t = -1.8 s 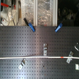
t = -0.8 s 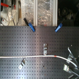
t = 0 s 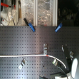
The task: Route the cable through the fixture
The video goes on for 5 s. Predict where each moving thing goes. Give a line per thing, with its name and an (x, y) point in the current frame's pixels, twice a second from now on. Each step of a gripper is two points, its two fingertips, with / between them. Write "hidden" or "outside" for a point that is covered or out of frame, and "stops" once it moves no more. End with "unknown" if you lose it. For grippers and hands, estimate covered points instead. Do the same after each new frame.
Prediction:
white cable with red band: (35, 55) (38, 58) (37, 57) (36, 57) (36, 57) (34, 57) (34, 57) (34, 57) (34, 57) (33, 57) (33, 57)
robot's right gripper: (64, 69)/(65, 68) (72, 65)/(72, 65) (71, 61)/(71, 60) (70, 60)/(70, 59) (69, 57)/(69, 56) (67, 55)/(67, 54) (66, 55)/(66, 55) (66, 58)/(66, 57) (66, 58)/(66, 57) (66, 56)/(66, 55) (65, 57)/(65, 56)

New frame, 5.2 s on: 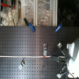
white cable with red band: (33, 57) (31, 57) (30, 57) (31, 57) (32, 56) (34, 55) (35, 55) (35, 55) (34, 56) (33, 56) (33, 56)
robot's right gripper: (64, 57)/(64, 56) (63, 58)/(63, 57) (59, 59)/(59, 58) (60, 60)/(60, 60) (62, 58)/(62, 57) (66, 56)/(66, 55) (68, 56)/(69, 55) (68, 55)/(68, 55) (66, 55)/(66, 54) (66, 58)/(66, 57) (65, 58)/(65, 57)

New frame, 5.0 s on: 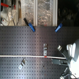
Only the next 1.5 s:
white cable with red band: (33, 56) (33, 57) (32, 57) (31, 57)
robot's right gripper: (65, 58)/(65, 57) (64, 59)/(64, 59) (63, 60)/(63, 59) (59, 59)/(59, 59)

